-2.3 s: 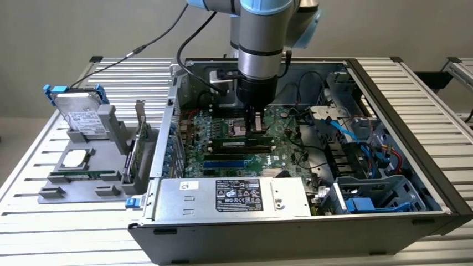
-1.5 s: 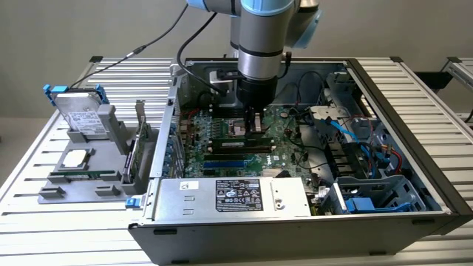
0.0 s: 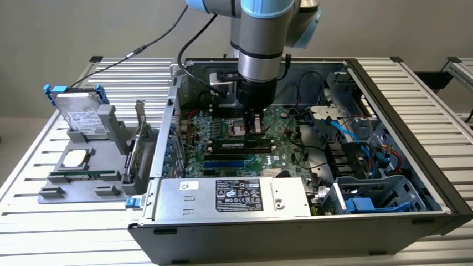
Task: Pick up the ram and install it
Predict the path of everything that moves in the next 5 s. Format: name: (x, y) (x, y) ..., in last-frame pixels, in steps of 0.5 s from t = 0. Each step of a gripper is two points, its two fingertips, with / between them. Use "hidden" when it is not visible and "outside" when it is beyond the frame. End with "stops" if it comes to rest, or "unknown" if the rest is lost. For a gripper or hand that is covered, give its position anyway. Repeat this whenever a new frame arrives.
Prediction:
gripper: (249, 143)/(250, 145) (249, 143)/(250, 145) (250, 143)/(250, 145) (250, 143)/(250, 145) (250, 143)/(250, 145) (250, 143)/(250, 145) (250, 143)/(250, 145) (250, 143)/(250, 145) (249, 140)/(250, 148) (249, 136)/(251, 147) (249, 132)/(252, 143)

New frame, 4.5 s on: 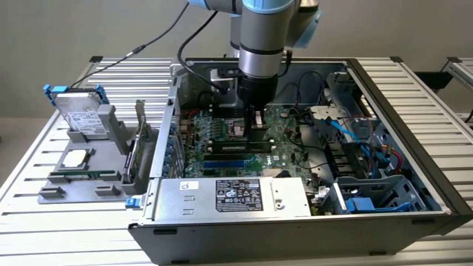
gripper: (249, 136)/(251, 147) (249, 132)/(252, 143) (249, 133)/(251, 141) (250, 137)/(250, 138) (250, 137)/(250, 137) (250, 137)/(250, 137) (253, 137)/(253, 137) (258, 137)/(259, 137) (258, 140)/(258, 140) stops

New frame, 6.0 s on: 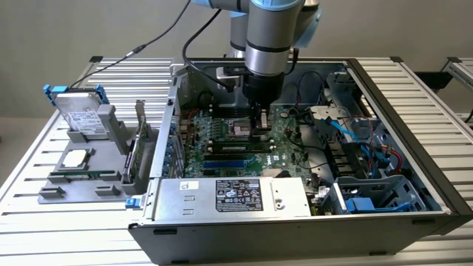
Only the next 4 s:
gripper: (255, 140)/(255, 140) (251, 140)/(251, 140) (248, 140)/(248, 140) (245, 140)/(245, 140) (243, 140)/(243, 140) stops

